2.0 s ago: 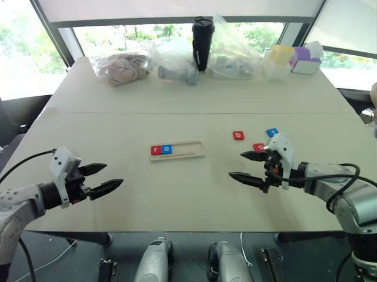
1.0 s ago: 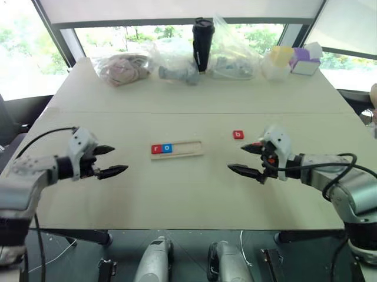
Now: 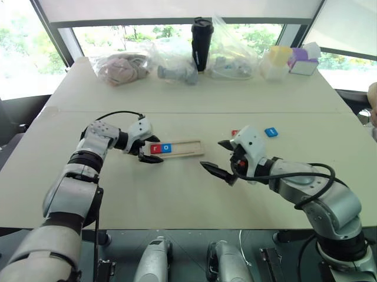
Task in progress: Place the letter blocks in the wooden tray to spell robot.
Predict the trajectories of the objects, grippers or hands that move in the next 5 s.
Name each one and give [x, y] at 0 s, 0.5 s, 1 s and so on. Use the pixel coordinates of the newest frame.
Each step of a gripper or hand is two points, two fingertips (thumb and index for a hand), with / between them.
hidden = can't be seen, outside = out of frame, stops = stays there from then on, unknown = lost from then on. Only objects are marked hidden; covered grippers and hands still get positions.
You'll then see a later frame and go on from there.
wooden tray: [177, 150] [179, 151] [192, 172] [191, 172] [189, 172] [186, 172] [184, 173] stops
red letter r block: [156, 149] [158, 150] [170, 166] [169, 167] [167, 168] [165, 169] [162, 169] stops
blue letter o block: [167, 148] [169, 150] [181, 167] [180, 168] [178, 169] [176, 169] [173, 170] [170, 170] [174, 170] [170, 169] [170, 169]
red letter b block: [237, 134] [239, 135] [235, 134] [235, 134] [235, 134] [232, 133] [228, 133] [225, 132] [250, 130] [243, 161] [234, 170]
red letter o block: hidden hidden [255, 146] [255, 146] [255, 146] hidden hidden hidden [250, 145] [246, 142] [246, 142]
blue letter t block: [272, 132] [273, 133] [269, 132] [269, 132] [269, 132] [265, 130] [261, 129] [257, 128] hidden [258, 127] [258, 127]
left gripper: [160, 141]/[164, 160] [163, 143]/[166, 162] [177, 159]/[176, 179] [174, 157]/[173, 179] [170, 156]/[171, 178] [157, 144]/[162, 166] [151, 146]/[160, 168] [145, 147]/[158, 169] [148, 151]/[161, 173] [153, 155]/[164, 177] [153, 153]/[164, 175]
right gripper: [217, 143]/[200, 162] [231, 145]/[214, 164] [249, 147]/[230, 163] [248, 147]/[229, 163] [246, 147]/[228, 163] [242, 141]/[226, 152] [236, 135]/[223, 142] [230, 129]/[219, 132] [254, 129]/[244, 131] [249, 159]/[237, 160] [242, 166]/[223, 166]
human hand on the left: outside outside [376, 107]/[376, 119] [376, 107]/[376, 119] [375, 107]/[376, 119] [370, 105]/[372, 118] [365, 104]/[369, 118] [361, 103]/[365, 118] [367, 105]/[372, 120] [362, 102]/[367, 118] [362, 102]/[367, 118]

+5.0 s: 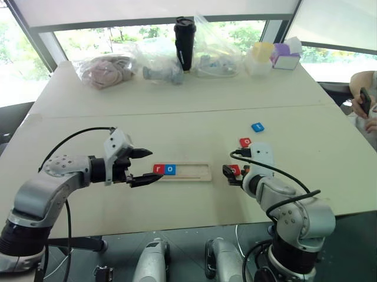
red letter b block: [234, 170] [233, 170] [231, 168] [224, 162] [208, 156] [183, 165] [181, 168] stops
left gripper: [153, 153]/[164, 175] [150, 157]/[157, 181] [147, 160]/[153, 185] [145, 161]/[152, 186] [143, 162]/[150, 186] [136, 167]/[145, 190] [138, 163]/[148, 187] [139, 164]/[149, 187] [139, 164]/[150, 186] [145, 160]/[155, 183] [148, 158]/[158, 181]
right gripper: [242, 166]/[223, 166] [241, 160]/[233, 178] [235, 155]/[233, 178] [227, 153]/[226, 171] [210, 149]/[210, 163] [186, 158]/[185, 171] [183, 161]/[183, 174] [183, 161]/[183, 174] [180, 150]/[180, 175] [237, 141]/[225, 152] [254, 139]/[242, 145]
human hand on the right: [369, 119]/[365, 127] [368, 118]/[364, 125] [369, 118]/[366, 126] [368, 117]/[365, 125] [367, 117]/[363, 125] [368, 118]/[365, 126] [368, 118]/[365, 126] [368, 118]/[365, 126] [368, 118]/[365, 126] [367, 117]/[364, 125] [370, 108]/[361, 123]

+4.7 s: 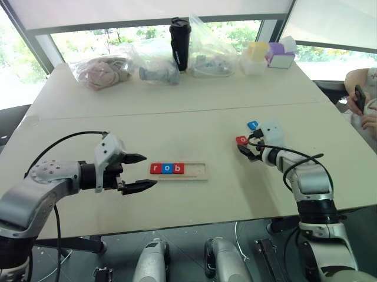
red letter o block: [242, 140] [251, 144] [261, 147] [234, 170] [233, 171] [233, 172] [229, 169] [207, 160] [196, 170] [194, 167] [193, 169]
left gripper: [147, 158]/[157, 182] [148, 158]/[158, 181] [149, 158]/[159, 181] [149, 156]/[158, 179] [149, 155]/[158, 178] [148, 156]/[157, 179] [145, 158]/[154, 181] [147, 158]/[155, 182] [152, 164]/[161, 188] stops
right gripper: [249, 137]/[237, 145] [257, 141]/[245, 145] [265, 145]/[253, 145] [238, 166]/[226, 166] [243, 165]/[234, 179] [243, 165]/[238, 184] [233, 164]/[230, 176] [210, 155]/[208, 168] [198, 163]/[199, 176] [195, 161]/[196, 173] [194, 158]/[195, 175]
human hand on the left: [356, 99]/[362, 114] [357, 100]/[363, 114] [358, 100]/[363, 115] [359, 100]/[365, 115] [359, 100]/[364, 115] [360, 101]/[365, 115] [362, 103]/[368, 117] stops
human hand on the right: [369, 107]/[361, 123] [370, 108]/[361, 123] [371, 109]/[362, 124] [372, 110]/[363, 125] [372, 109]/[363, 124] [372, 110]/[364, 125] [374, 114]/[367, 127] [373, 121]/[369, 129] stops

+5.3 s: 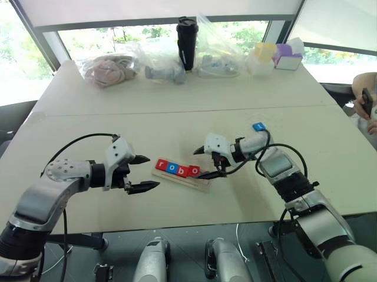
blue letter t block: [259, 127] [259, 127] [259, 127] [259, 127] [259, 127] hidden [254, 126] [253, 126] [253, 126] [251, 133] [249, 150]
right gripper: [193, 154]/[194, 177] [193, 140]/[192, 164] [198, 143]/[196, 167] [197, 143]/[195, 167] [217, 129]/[208, 150] [255, 109]/[237, 121] [264, 120]/[248, 127] [262, 121]/[245, 127] [259, 122]/[244, 127] [256, 129]/[244, 133] [254, 146]/[238, 149]
human hand on the left: [364, 103]/[369, 119] [364, 103]/[369, 119] [364, 103]/[369, 119] [365, 103]/[369, 119] [365, 104]/[370, 119] [363, 102]/[368, 118] [357, 99]/[362, 114] [356, 99]/[361, 114] [355, 99]/[360, 114] [358, 100]/[363, 115] [359, 100]/[363, 115]
human hand on the right: [372, 120]/[368, 128] [372, 120]/[368, 128] [372, 120]/[368, 128] [372, 120]/[368, 128] [373, 121]/[369, 129] [372, 117]/[366, 127] [369, 110]/[361, 124] [368, 109]/[360, 123] [367, 108]/[359, 123] [370, 109]/[361, 125] [370, 109]/[362, 125]

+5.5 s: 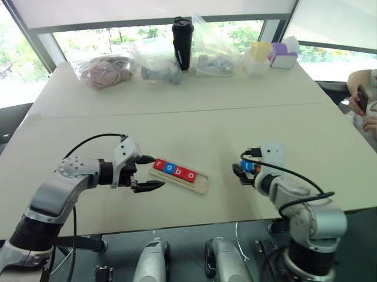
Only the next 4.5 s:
blue letter t block: [247, 166] [244, 166] [247, 167] [236, 170] [218, 176] [212, 177] [206, 179] [203, 179] stops
left gripper: [157, 160]/[166, 183] [155, 159]/[163, 182] [153, 161]/[161, 184] [152, 161]/[160, 184] [152, 162]/[160, 184] [153, 162]/[161, 184] [153, 162]/[162, 184] [153, 162]/[162, 185] [148, 162]/[158, 184] [141, 162]/[152, 182]
right gripper: [252, 162]/[233, 164] [257, 159]/[246, 181] [252, 156]/[244, 174] [239, 166]/[235, 177] [222, 171]/[218, 183] [216, 172]/[211, 184] [210, 174]/[204, 185] [208, 171]/[200, 185] [216, 158]/[205, 180] [228, 148]/[216, 170]
human hand on the right: [371, 109]/[363, 125] [368, 108]/[359, 123] [371, 110]/[363, 125] [371, 114]/[365, 127] [372, 120]/[368, 129] [372, 120]/[368, 129] [372, 120]/[368, 129] [372, 121]/[368, 129] [372, 118]/[366, 129] [371, 112]/[365, 129]

